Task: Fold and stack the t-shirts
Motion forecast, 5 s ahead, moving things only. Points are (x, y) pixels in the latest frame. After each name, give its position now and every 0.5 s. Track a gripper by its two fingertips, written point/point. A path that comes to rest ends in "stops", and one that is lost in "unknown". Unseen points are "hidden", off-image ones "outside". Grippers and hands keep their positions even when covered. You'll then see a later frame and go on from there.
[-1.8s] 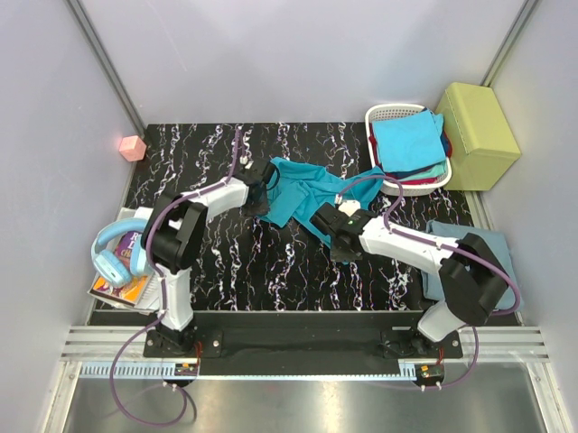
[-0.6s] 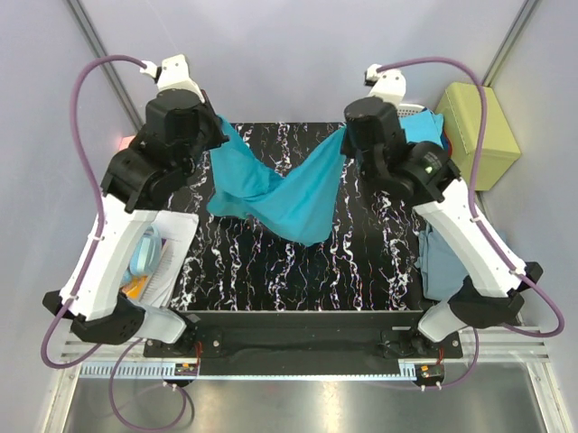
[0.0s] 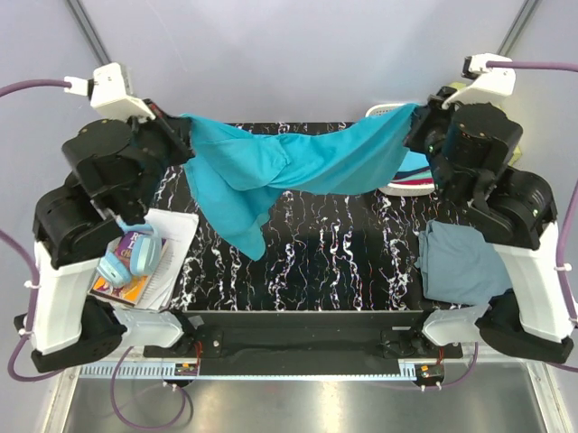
teal t-shirt: (289, 167) (299, 172) (306, 178) (295, 197) (288, 191) (286, 142) (282, 138) (290, 145) (291, 156) (303, 221) (303, 215)
robot's left gripper: (188, 118)/(188, 118) (227, 134)/(227, 134) (199, 157)/(199, 157) (202, 173)/(202, 173) (230, 118)/(230, 118) (220, 91)/(220, 91) (229, 90)/(229, 90) (235, 99)/(235, 99) (260, 101)/(260, 101) (214, 174)/(214, 174) (226, 152)/(226, 152)
robot's right gripper: (415, 107)/(415, 107) (388, 127)/(388, 127) (431, 138)/(431, 138) (408, 155)/(408, 155) (357, 115)/(357, 115) (360, 87)/(360, 87) (354, 92)/(354, 92) (352, 94)/(352, 94) (355, 99)/(355, 99) (408, 151)/(408, 151) (396, 138)/(396, 138)

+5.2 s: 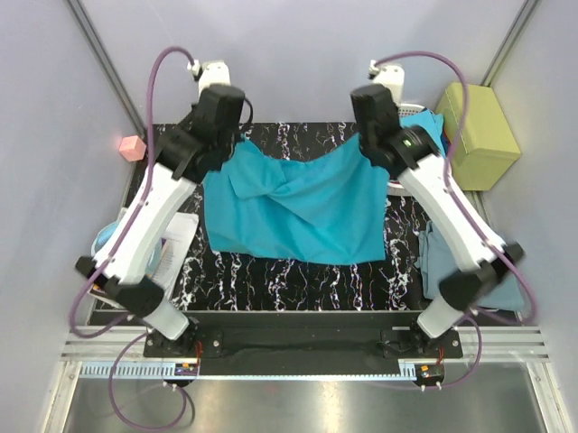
teal t-shirt: (296, 203) (289, 121) (291, 175) (297, 192) (304, 207) (305, 209) (305, 209) (305, 209) (305, 210) (303, 214) (300, 221)
robot's left gripper: (224, 126)/(224, 126) (231, 74)/(231, 74) (248, 138)/(248, 138) (257, 186)/(257, 186) (252, 219)/(263, 219) (260, 205)/(280, 206) (288, 229)/(301, 230) (289, 249)/(300, 251) (291, 253)/(291, 253) (281, 249)/(281, 249) (276, 289)/(276, 289)
robot's right gripper: (379, 124)/(379, 124) (365, 78)/(365, 78) (350, 142)/(350, 142) (370, 179)/(370, 179) (365, 214)/(388, 216) (354, 196)/(381, 196) (358, 204)/(384, 204) (363, 210)/(390, 209) (364, 212)/(390, 211) (364, 212)/(389, 211) (360, 213)/(385, 213)

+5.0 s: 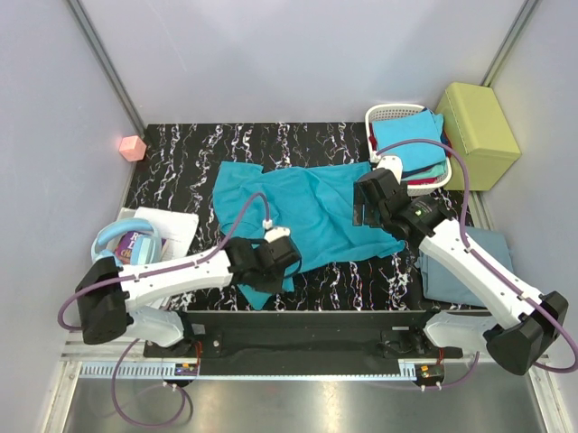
teal t-shirt: (300, 221) (297, 238) (296, 243) (296, 243) (296, 243) (296, 242) (293, 229) (281, 212) (277, 207) stops
robot's left gripper: (276, 289)/(276, 289) (236, 316)/(251, 318) (243, 249)/(276, 250) (241, 205)/(270, 202) (250, 207)/(271, 206) (257, 206)/(268, 206) (263, 194)/(263, 194) (247, 173)/(251, 172) (236, 143)/(264, 136) (231, 231)/(264, 231) (237, 250)/(266, 251)
robot's right gripper: (360, 213)/(385, 213) (358, 214)/(383, 214) (350, 198)/(357, 198) (341, 182)/(345, 183) (335, 194)/(341, 195) (340, 193)/(343, 193) (337, 181)/(337, 181) (346, 166)/(346, 166) (321, 140)/(339, 144) (340, 210)/(357, 212) (346, 239)/(362, 241)

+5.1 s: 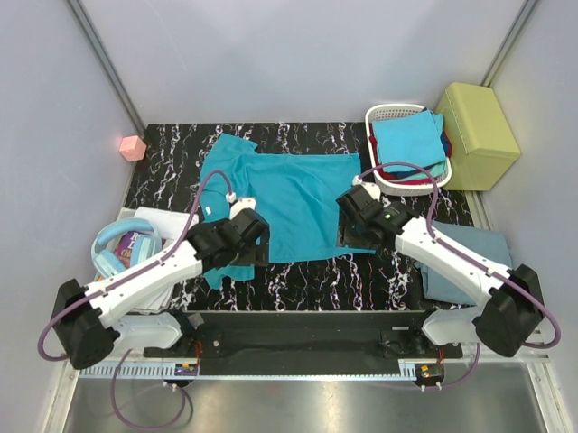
robot's left gripper: (236, 256)/(264, 257) (218, 284)/(236, 280) (216, 274)/(229, 271) (224, 270)/(232, 268) (228, 279)/(228, 279) (221, 279)/(240, 275) (224, 288)/(238, 284) (232, 287)/(232, 287) (236, 280)/(236, 280) stops
robot's right gripper: (341, 242)/(357, 243) (335, 240)/(351, 240) (336, 238)/(353, 238) (339, 240)/(355, 240) (339, 242)/(356, 242) (340, 243)/(356, 243) (340, 243)/(356, 243) (340, 243)/(356, 244) (354, 266)/(370, 268) (349, 268)/(365, 269) (364, 250)/(379, 253)

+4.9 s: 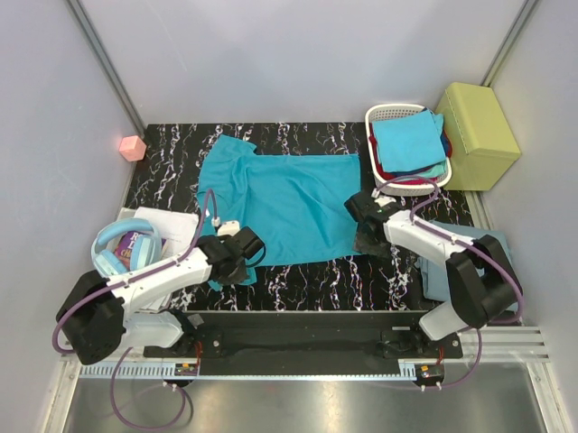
teal t-shirt: (277, 210) (277, 210) (278, 211) (283, 209) (288, 212) (296, 221) stops
robot's left gripper: (236, 279)/(236, 279) (235, 279)/(235, 279) (235, 279)/(235, 279) (237, 256)/(237, 256) (225, 244)/(225, 244) (215, 246)/(215, 246) (244, 274)/(263, 274) (254, 296)/(263, 296) (254, 298)/(259, 298) stops
robot's right gripper: (363, 251)/(377, 255) (364, 251)/(367, 252) (367, 256)/(367, 256) (380, 248)/(380, 248) (385, 241)/(385, 241) (393, 241)/(393, 241) (392, 244)/(392, 244) (390, 245)/(390, 245) (389, 245)/(389, 245) (385, 248)/(386, 249) (378, 262)/(386, 266)

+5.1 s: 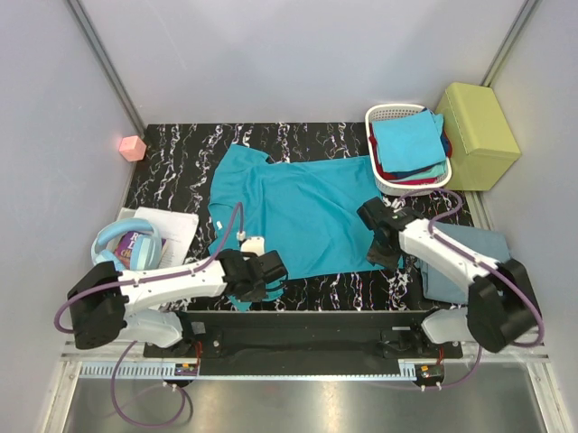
robot's left gripper: (255, 296)/(255, 296) (250, 292)/(250, 292) (248, 291)/(248, 291) (247, 290)/(247, 290) (243, 284)/(243, 284) (236, 258)/(236, 258) (229, 241)/(229, 241) (230, 238)/(230, 238) (220, 231)/(240, 229) (237, 233)/(261, 231) (247, 268)/(271, 269)
robot's right gripper: (376, 264)/(384, 267) (382, 260)/(389, 264) (384, 264)/(390, 267) (387, 269)/(387, 269) (395, 265)/(395, 265) (384, 239)/(384, 239) (383, 224)/(383, 224) (376, 213)/(376, 213) (369, 203)/(385, 210) (363, 217)/(380, 222) (361, 242)/(378, 246)

